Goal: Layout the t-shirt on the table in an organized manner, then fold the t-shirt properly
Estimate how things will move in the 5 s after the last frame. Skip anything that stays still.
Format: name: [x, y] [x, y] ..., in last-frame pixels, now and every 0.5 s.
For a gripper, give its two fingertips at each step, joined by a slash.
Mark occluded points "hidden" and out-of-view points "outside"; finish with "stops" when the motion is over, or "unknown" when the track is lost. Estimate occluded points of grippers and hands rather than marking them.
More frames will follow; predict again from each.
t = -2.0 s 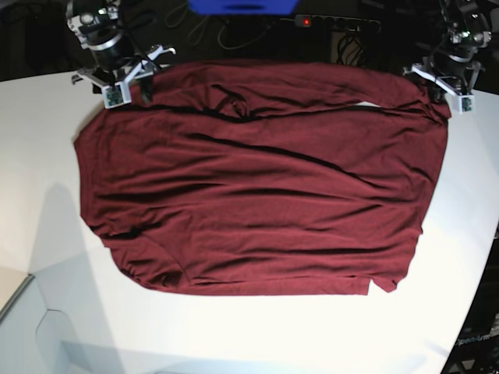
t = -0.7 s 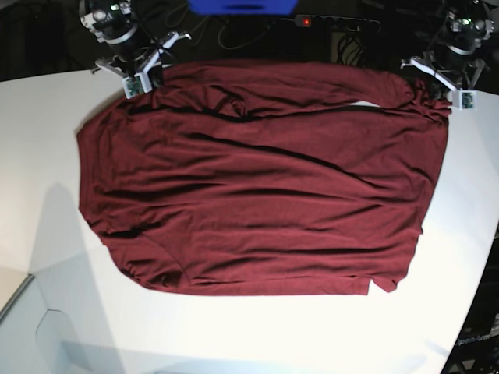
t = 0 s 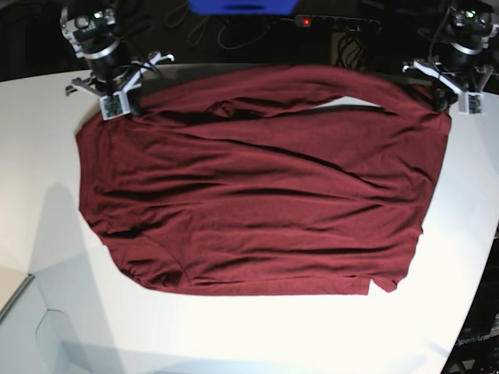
dark red long-sleeved t-shirt: [262, 178] [261, 193] [261, 196] stops
robot's left gripper: [438, 109]/[437, 109] [461, 128]/[459, 128] [459, 129]/[458, 129] [457, 136]/[456, 136] [453, 132]/[452, 133] [447, 138]/[446, 138] [450, 124]/[433, 130] [455, 121]/[437, 127] [457, 125]/[439, 130] [459, 122]/[438, 128] [453, 108]/[429, 116]
robot's right gripper: [138, 114]/[137, 114] [121, 125]/[120, 126] [120, 155]/[119, 156] [129, 171]/[128, 171] [148, 190]/[147, 190] [144, 199]/[143, 199] [147, 196]/[146, 196] [147, 196]/[145, 197] [145, 194]/[120, 199] [169, 164]/[144, 171] [167, 163]/[142, 170]

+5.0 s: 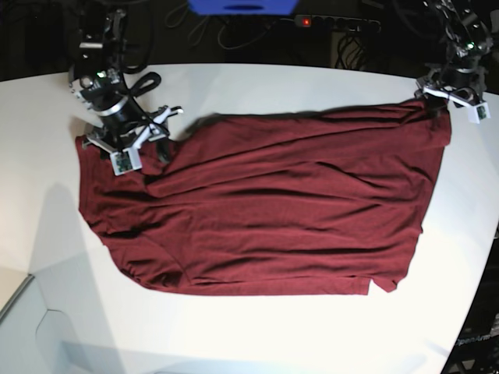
robot's left gripper: [453, 108]/[430, 116] [446, 113]/[438, 116] [442, 118]/[441, 119] [444, 120]/[442, 120] [457, 131]/[456, 132] [466, 150]/[465, 151] [469, 160]/[467, 161] [470, 165]/[468, 166] [477, 175]/[475, 175] [476, 183]/[474, 184] [475, 210]/[473, 211]
robot's right gripper: [167, 163]/[142, 170] [173, 158]/[148, 166] [211, 131]/[188, 143] [217, 130]/[194, 143] [207, 130]/[206, 130] [207, 141]/[206, 142] [207, 165]/[206, 166] [210, 137]/[208, 138] [230, 105]/[229, 106] [225, 138]/[224, 139] [217, 161]/[216, 162]

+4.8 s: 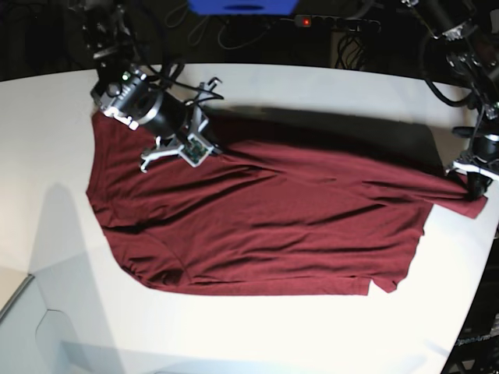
robot's left gripper: [475, 196]/[474, 197] [445, 216]/[444, 217] [436, 228]/[434, 228] [435, 224]/[430, 226] [449, 205]/[428, 211] [440, 194]/[420, 200] [443, 188]/[423, 195] [441, 188]/[431, 191] [437, 190]/[436, 190] [437, 189]/[437, 190] [447, 176]/[447, 176]
robot's right gripper: [220, 152]/[219, 153] [214, 175]/[213, 176] [209, 179]/[208, 180] [188, 184]/[170, 198] [152, 159]/[133, 171] [134, 144]/[110, 157] [144, 118]/[120, 132] [140, 126]/[125, 134] [122, 141]/[118, 144] [120, 128]/[114, 132] [116, 120]/[112, 123]

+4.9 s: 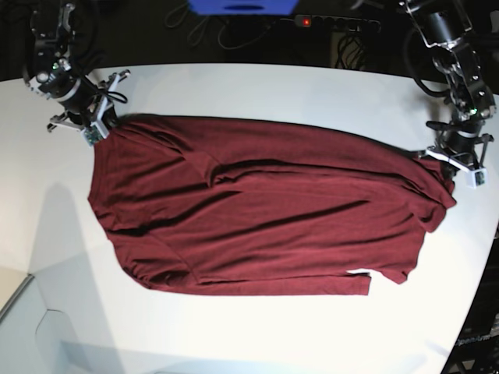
dark red long-sleeved t-shirt: [259, 203] [265, 196] [269, 192] [269, 192] [270, 192] [268, 190] [266, 181] [267, 174] stops
robot's left gripper: [445, 179]/[444, 179] [460, 158]/[459, 159] [463, 155]/[462, 155] [462, 156]/[461, 156] [462, 155]/[461, 156] [462, 157]/[461, 157] [475, 155]/[474, 155] [477, 146]/[476, 146] [469, 126]/[468, 126] [472, 126]/[463, 128] [487, 126]/[470, 132]
robot's right gripper: [117, 124]/[113, 127] [106, 109]/[103, 110] [109, 109]/[100, 114] [118, 120]/[102, 128] [122, 121]/[114, 125] [116, 106]/[115, 107] [104, 96]/[102, 97] [109, 84]/[107, 85] [111, 82]/[110, 83] [113, 82]/[109, 84] [110, 82]/[101, 87]

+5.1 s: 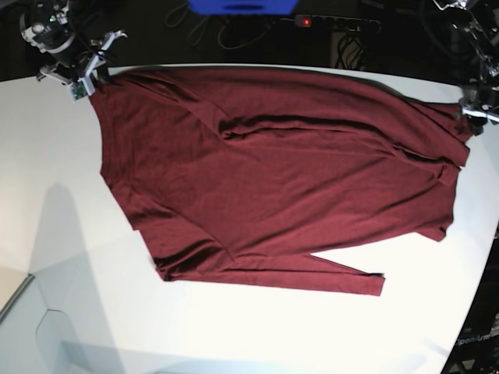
dark red long-sleeved t-shirt: [269, 171] [269, 171] [269, 171] [269, 171] [269, 171] [269, 171] [272, 171] [279, 173] [285, 175] stops
robot's left gripper: [492, 127]/[476, 136] outside/[492, 174] [489, 227]/[473, 239] [448, 240]/[431, 249] [443, 233]/[427, 242] [448, 229]/[433, 240] [443, 234]/[436, 240] [452, 250]/[451, 251] [462, 253]/[461, 254] [458, 243]/[458, 244] [457, 233]/[456, 233]
robot's right gripper: [108, 82]/[99, 86] [103, 92]/[93, 96] [96, 100]/[72, 109] [79, 114]/[55, 120] [79, 118]/[55, 124] [74, 118]/[51, 124] [75, 117]/[51, 123] [74, 133]/[50, 139] [81, 197]/[56, 202] [163, 248]/[141, 255] [168, 236]/[147, 241]

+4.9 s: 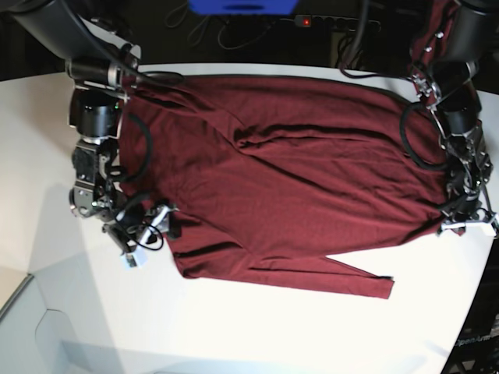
dark red long-sleeved t-shirt: [285, 174] [284, 174] [284, 174] [284, 174] [284, 174] [283, 174] [281, 169] [278, 164] stops
robot's left gripper: [456, 233]/[456, 234] [446, 229]/[445, 229] [442, 229]/[442, 229] [442, 226]/[442, 226] [442, 225]/[442, 226] [442, 225]/[442, 226] [433, 228]/[432, 229] [428, 232]/[427, 233] [423, 245]/[422, 245] [425, 256]/[424, 257] [426, 261]/[425, 262]
robot's right gripper: [177, 238]/[156, 242] [140, 218]/[120, 223] [106, 209]/[86, 209] [169, 234]/[148, 239] [181, 249]/[160, 254] [168, 226]/[159, 227] [139, 197]/[139, 197] [134, 179]/[133, 180] [126, 181]/[110, 187] [131, 220]/[114, 225] [156, 218]/[139, 224]

